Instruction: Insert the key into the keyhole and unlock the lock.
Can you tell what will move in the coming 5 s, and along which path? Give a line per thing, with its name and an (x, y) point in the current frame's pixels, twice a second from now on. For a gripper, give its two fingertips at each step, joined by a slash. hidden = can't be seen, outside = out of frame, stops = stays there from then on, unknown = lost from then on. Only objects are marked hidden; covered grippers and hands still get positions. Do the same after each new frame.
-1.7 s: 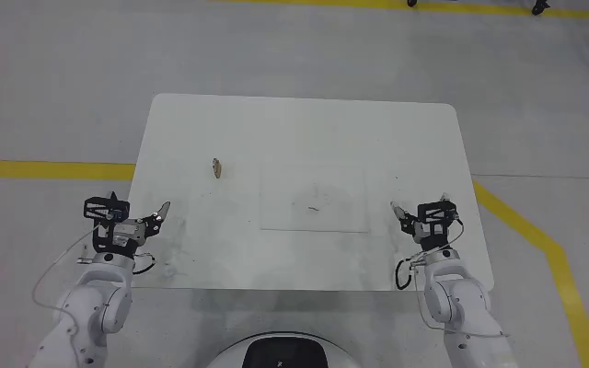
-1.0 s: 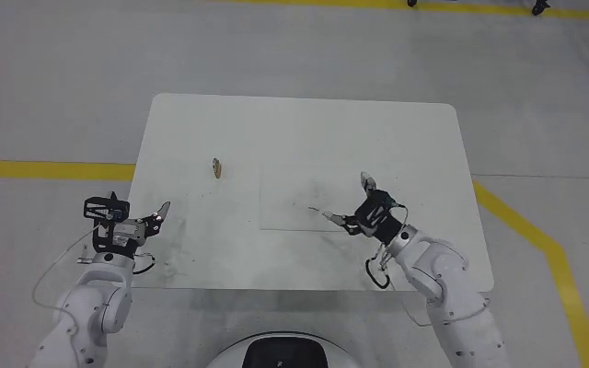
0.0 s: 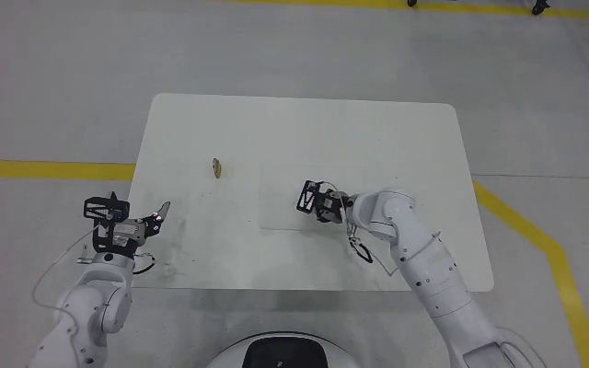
small metal key: hidden hidden hidden (351, 176) (341, 162) (329, 159) (312, 170) (301, 175) stops
left gripper: (168, 202)/(113, 192) (168, 202)/(113, 192) (168, 202)/(113, 192) (182, 202)/(131, 191) (243, 202)/(212, 187) (273, 199)/(253, 188) (283, 186)/(277, 192) (290, 175)/(292, 189) (294, 171)/(294, 180) stops
right gripper: (315, 213)/(316, 201) (329, 201)/(330, 192) (343, 189)/(345, 182) (353, 176)/(355, 171) (344, 164)/(346, 158) (333, 164)/(333, 155) (316, 172)/(315, 165) (306, 176)/(305, 169) (305, 174)/(304, 167) (302, 174)/(301, 167) (301, 176)/(299, 168)

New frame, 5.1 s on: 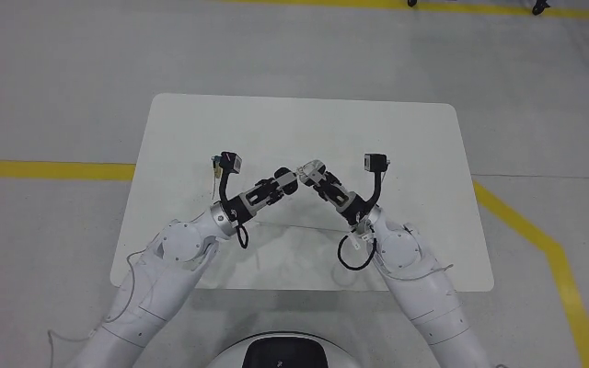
small metal key: (297, 172) (290, 173) (292, 185) (293, 197) (294, 206) (295, 206) (297, 201) (353, 159) (359, 158) stops
left gripper: (296, 174)/(295, 178) (288, 176)/(286, 178) (290, 187)/(288, 188) (291, 199)/(289, 198) (292, 208)/(290, 205) (292, 208)/(289, 204) (294, 201)/(283, 194) (230, 190)/(207, 183) (218, 175)/(171, 166) (218, 168)/(191, 162) (218, 160)/(206, 158)
right gripper: (302, 177)/(300, 167) (330, 169)/(331, 162) (318, 183)/(321, 173) (306, 197)/(311, 184) (296, 208)/(302, 194) (296, 206)/(300, 199) (298, 202)/(302, 196) (356, 166)/(358, 159) (362, 165)/(364, 159) stops

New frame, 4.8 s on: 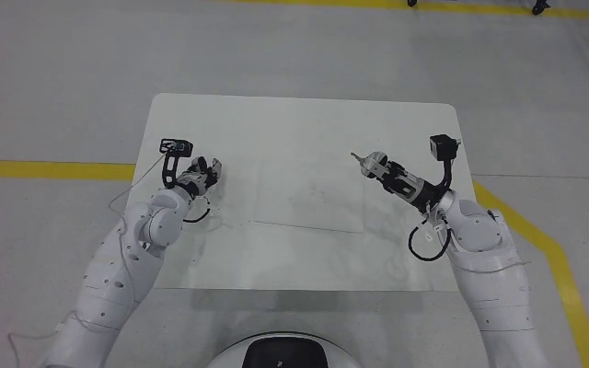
small metal key: (359, 158) (359, 158) (359, 158) (348, 152) (334, 144) (318, 151) (300, 161) (293, 163) (300, 153) (307, 143) (302, 148)
brass padlock: (216, 167) (220, 158) (219, 149) (240, 154) (269, 162) (278, 167) (281, 170) (285, 173) (290, 175) (296, 176) (298, 176)
left gripper: (218, 164)/(203, 160) (218, 156)/(210, 155) (215, 148)/(212, 151) (235, 152)/(234, 156) (265, 159)/(264, 164) (274, 163)/(272, 168) (277, 166)/(275, 171) (282, 168)/(279, 174) (288, 169)/(285, 176) (293, 171)/(291, 178) (295, 169)/(292, 177)
right gripper: (362, 165)/(364, 159) (362, 165)/(364, 159) (362, 165)/(364, 159) (351, 159)/(352, 153) (337, 151)/(339, 145) (320, 157)/(322, 151) (302, 166)/(304, 160) (295, 167)/(297, 162) (302, 158)/(304, 153) (310, 149)/(311, 144) (306, 154)/(307, 149)

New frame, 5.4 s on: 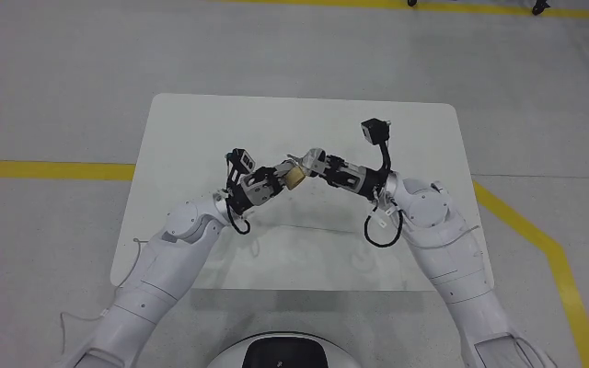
small metal key: (295, 158) (324, 136) (346, 153) (349, 169) (342, 177) (340, 176) (344, 169) (338, 176) (337, 180) (335, 182) (332, 183)
brass padlock: (292, 176) (280, 159) (301, 159) (312, 156) (312, 155) (310, 155) (310, 155) (312, 160) (315, 166) stops
left gripper: (292, 166)/(287, 174) (278, 153)/(278, 162) (299, 151)/(298, 161) (310, 149)/(307, 158) (309, 147)/(307, 156) (307, 147)/(305, 156) (308, 148)/(305, 157) (309, 153)/(306, 162) (313, 158)/(309, 168) stops
right gripper: (301, 164)/(303, 158) (328, 144)/(329, 138) (348, 160)/(350, 154) (351, 178)/(354, 171) (345, 186)/(347, 179) (343, 185)/(345, 178) (346, 178)/(348, 171) (339, 185)/(343, 178) (338, 188)/(342, 182) (336, 191)/(340, 185) (333, 192)/(336, 186)

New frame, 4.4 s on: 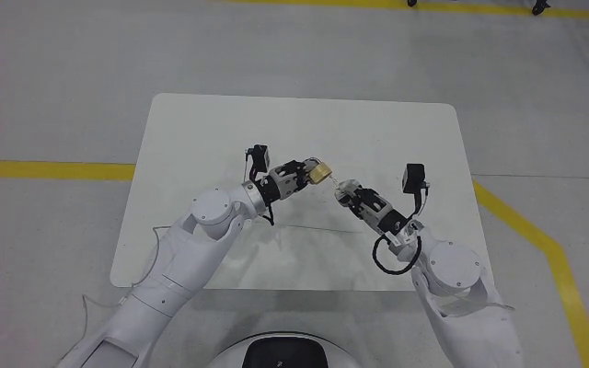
small metal key: (336, 182) (332, 183) (329, 184) (328, 184) (329, 182) (328, 181) (329, 179) (329, 178) (329, 177) stops
right gripper: (337, 190)/(341, 185) (333, 191)/(337, 186) (330, 193)/(333, 186) (329, 192)/(331, 186) (330, 190)/(333, 184) (327, 189)/(331, 183) (328, 186)/(332, 180) (327, 186)/(332, 179) stops

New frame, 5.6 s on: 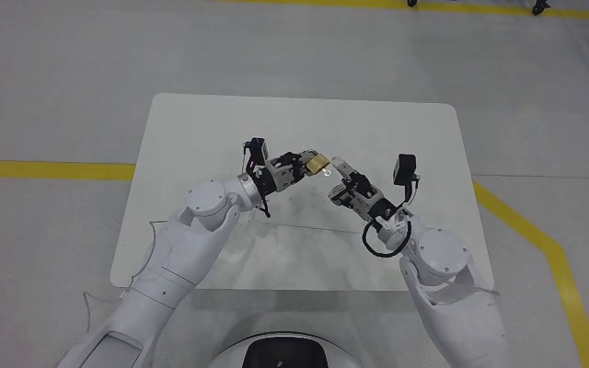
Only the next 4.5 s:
small metal key: (325, 170) (321, 167) (318, 158) (318, 160) (316, 158) (313, 154) (311, 150) (313, 153) stops
brass padlock: (316, 162) (312, 165) (310, 160) (310, 161) (308, 156) (304, 150) (301, 144) (304, 147) stops
left gripper: (313, 154)/(310, 163) (313, 159)/(308, 169) (310, 155)/(306, 166) (310, 156)/(307, 166) (307, 151)/(305, 161) (302, 145)/(301, 154) (296, 138)/(297, 147) (299, 140)/(299, 149) stops
right gripper: (330, 195)/(333, 159) (337, 177)/(355, 149) (326, 167)/(330, 156) (320, 167)/(323, 157) (322, 164)/(326, 153) (324, 171)/(336, 142) (322, 179)/(345, 142) (312, 171)/(318, 153) (311, 167)/(317, 155) (314, 165)/(317, 157)

